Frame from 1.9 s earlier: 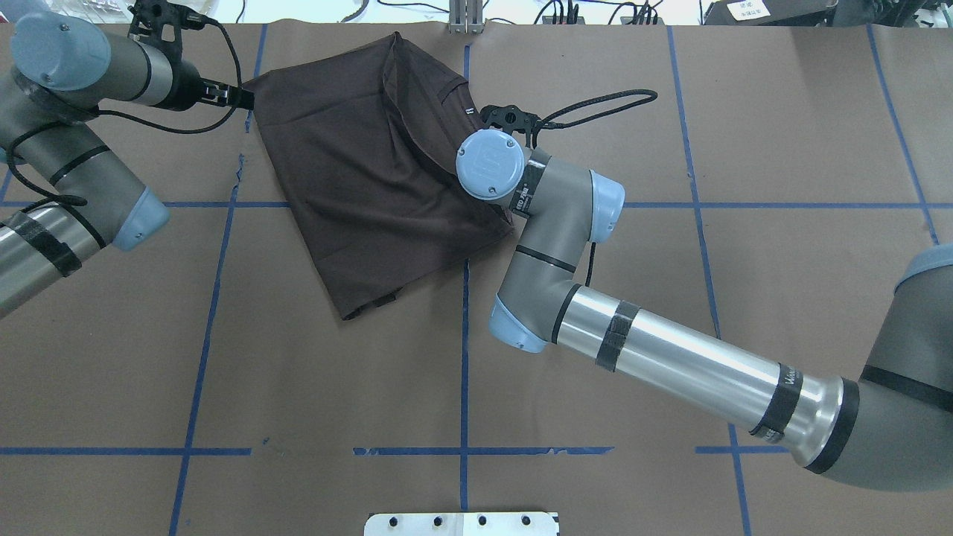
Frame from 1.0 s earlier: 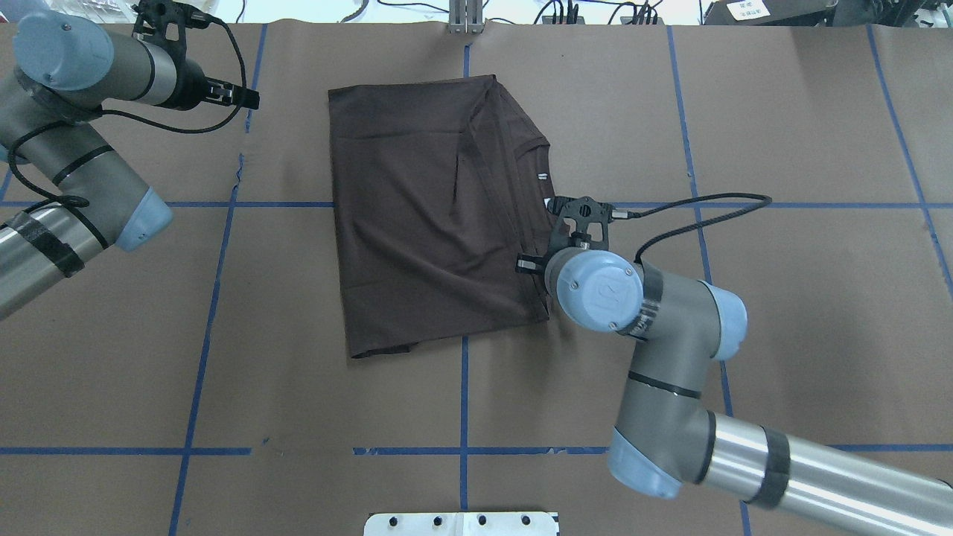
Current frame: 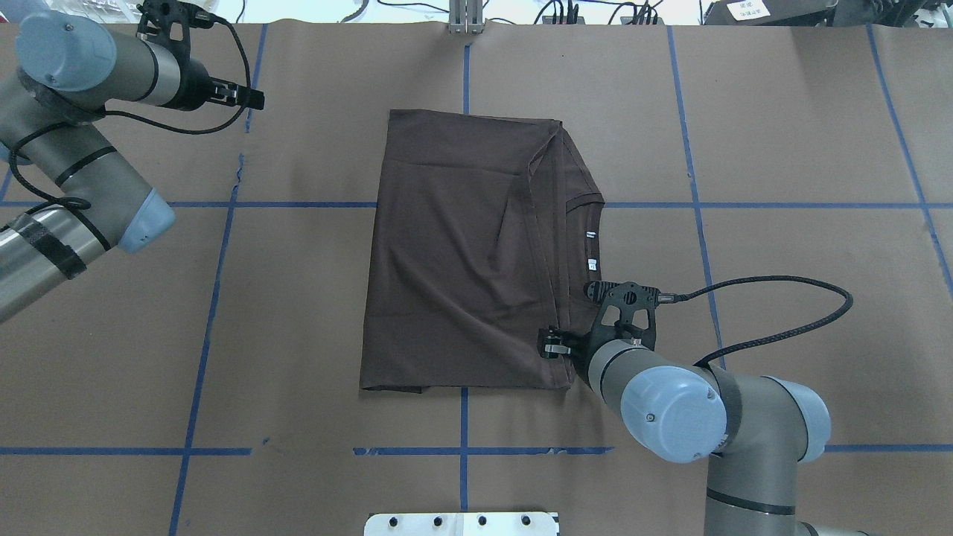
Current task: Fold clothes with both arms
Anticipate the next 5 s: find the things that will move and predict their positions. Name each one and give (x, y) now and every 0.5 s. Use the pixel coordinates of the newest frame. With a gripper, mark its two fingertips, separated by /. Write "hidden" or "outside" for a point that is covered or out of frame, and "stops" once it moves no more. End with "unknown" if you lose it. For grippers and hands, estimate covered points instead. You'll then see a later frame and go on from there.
robot's left gripper: (215, 91)/(263, 102) (217, 96)/(264, 107) (217, 97)/(265, 108) (217, 97)/(265, 108) (217, 97)/(265, 109) (217, 98)/(265, 109) (216, 99)/(264, 110) (216, 100)/(264, 111) (227, 102)/(275, 112) (291, 182)/(338, 181) (345, 316)/(378, 305)
robot's right gripper: (556, 334)/(590, 337) (538, 355)/(571, 359) (545, 369)/(568, 373) (554, 375)/(578, 379) (553, 384)/(575, 387) (559, 384)/(560, 384) (569, 383)/(569, 384) (574, 409)/(574, 409) (571, 408)/(604, 412) (586, 373)/(641, 384) (599, 354)/(652, 368)

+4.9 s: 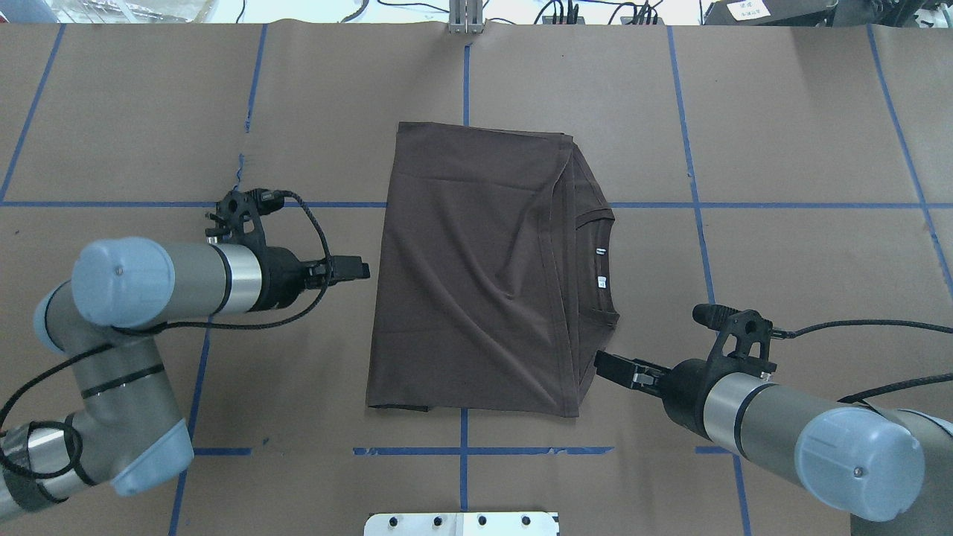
robot's left gripper: (330, 283)/(369, 274) (367, 368)/(392, 353) (363, 391)/(388, 376) (365, 405)/(390, 390) (373, 410)/(393, 399) (379, 409)/(395, 400) (379, 409)/(396, 399) (387, 404)/(392, 402) (391, 402)/(392, 402) stops
robot's right gripper: (598, 358)/(651, 371) (601, 349)/(654, 363) (604, 347)/(656, 362) (606, 347)/(658, 361) (606, 346)/(659, 361) (606, 346)/(659, 361) (606, 346)/(659, 361) (607, 346)/(659, 361) (577, 341)/(628, 361) (541, 346)/(586, 370) (545, 364)/(587, 384)

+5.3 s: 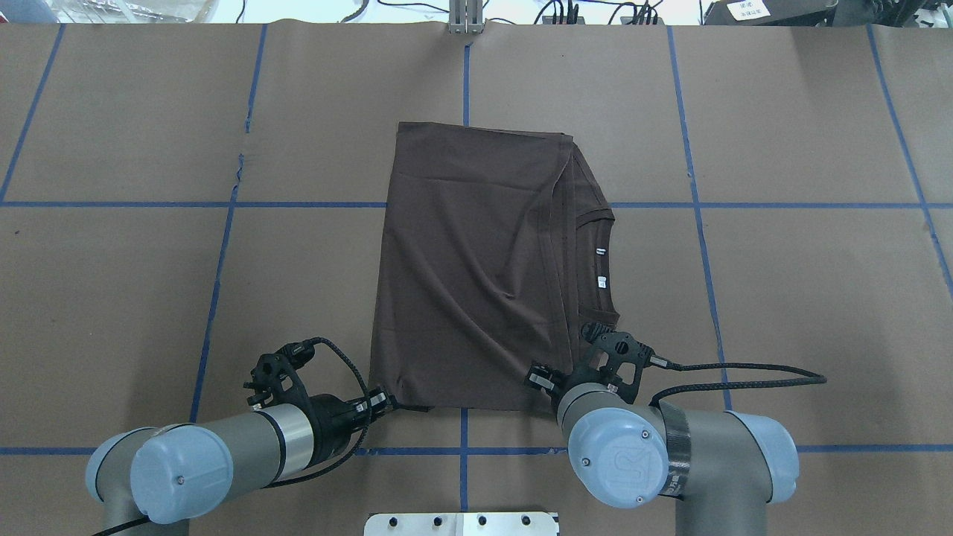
dark brown T-shirt: (488, 271) (488, 271) (488, 271) (488, 271) (488, 275) (489, 309) (490, 343) (490, 337) (490, 311) (490, 305) (488, 299)
robot's left gripper: (396, 401)/(396, 401) (396, 401)/(396, 401) (396, 401)/(396, 400) (393, 401)/(394, 400) (394, 400)/(395, 400) (389, 403)/(389, 403) (360, 426)/(361, 426) (383, 375)/(384, 375) (386, 290)/(386, 290) (394, 237)/(395, 237) (395, 223)/(395, 223)
robot's right gripper: (546, 372)/(588, 391) (551, 378)/(590, 396) (555, 381)/(592, 397) (559, 384)/(579, 392) (563, 385)/(566, 386) (559, 384)/(562, 386) (587, 432)/(590, 434) (579, 381)/(582, 383) (561, 308)/(564, 310) (553, 260)/(555, 262) (552, 251)/(554, 252)

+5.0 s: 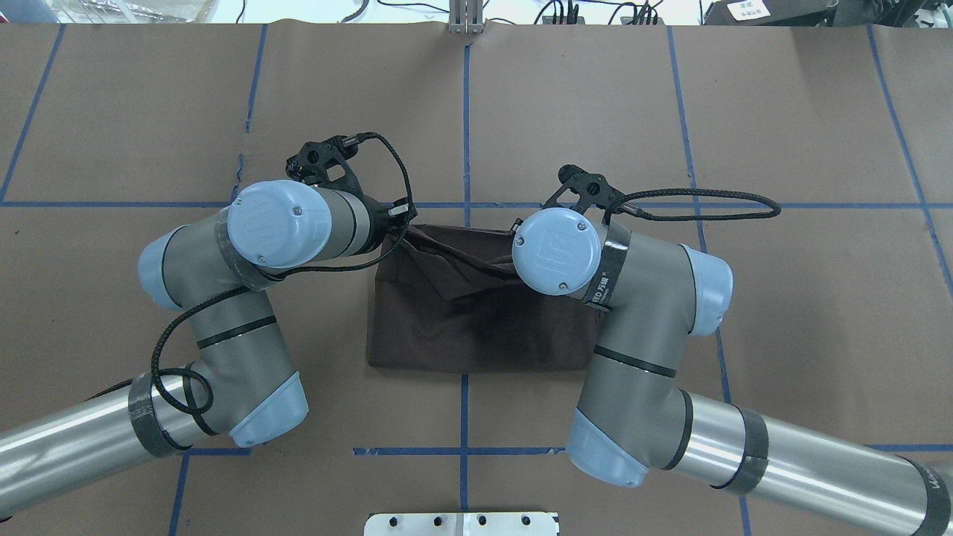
robot's left gripper: (395, 223)/(395, 223) (400, 223)/(400, 223) (378, 222)/(402, 216) (339, 226)/(392, 218) (338, 227)/(391, 219) (338, 227)/(391, 219) (341, 227)/(395, 219) (366, 230)/(416, 215) (389, 225)/(420, 211) (404, 221)/(435, 207) (403, 223)/(434, 210)
robot's right gripper: (552, 251)/(554, 252) (546, 244)/(548, 245) (532, 226)/(559, 239) (488, 239)/(543, 260) (475, 274)/(529, 283) (496, 251)/(549, 257) (533, 181)/(585, 187) (534, 152)/(588, 159) (533, 152)/(586, 159) (539, 155)/(593, 162) (542, 157)/(596, 164)

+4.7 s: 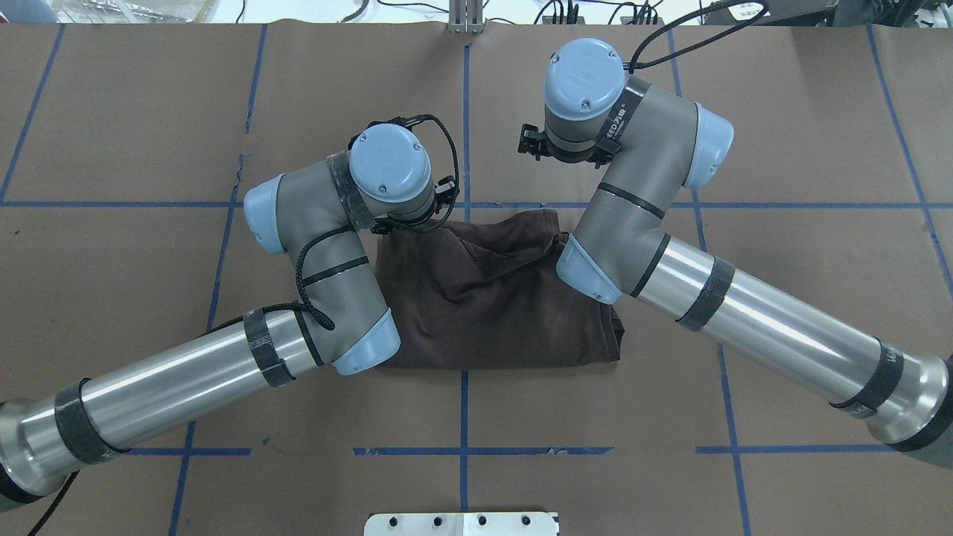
dark brown T-shirt: (488, 295) (488, 295) (488, 295) (488, 295) (482, 291) (473, 285) (468, 281) stops
robot's left gripper: (405, 222)/(436, 208) (401, 224)/(432, 211) (397, 227)/(429, 215) (399, 235)/(428, 224) (409, 234)/(421, 229) (387, 217)/(388, 217) (370, 208)/(379, 206) (346, 203)/(393, 198) (370, 241)/(424, 235) (364, 232)/(416, 227) (345, 214)/(396, 210)

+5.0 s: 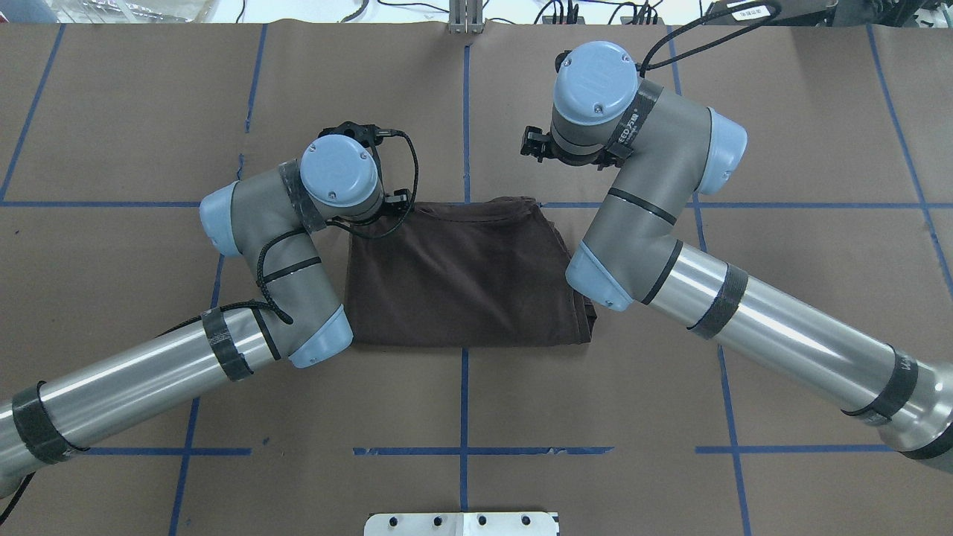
robot's left gripper: (345, 214)/(396, 210) (322, 187)/(373, 186) (318, 164)/(372, 164) (245, 182)/(305, 189) (31, 157)/(99, 181) outside outside outside stops
robot's right gripper: (543, 158)/(597, 165) (543, 158)/(597, 165) (545, 156)/(600, 164) (631, 169)/(690, 171) (892, 186)/outside outside outside outside stops

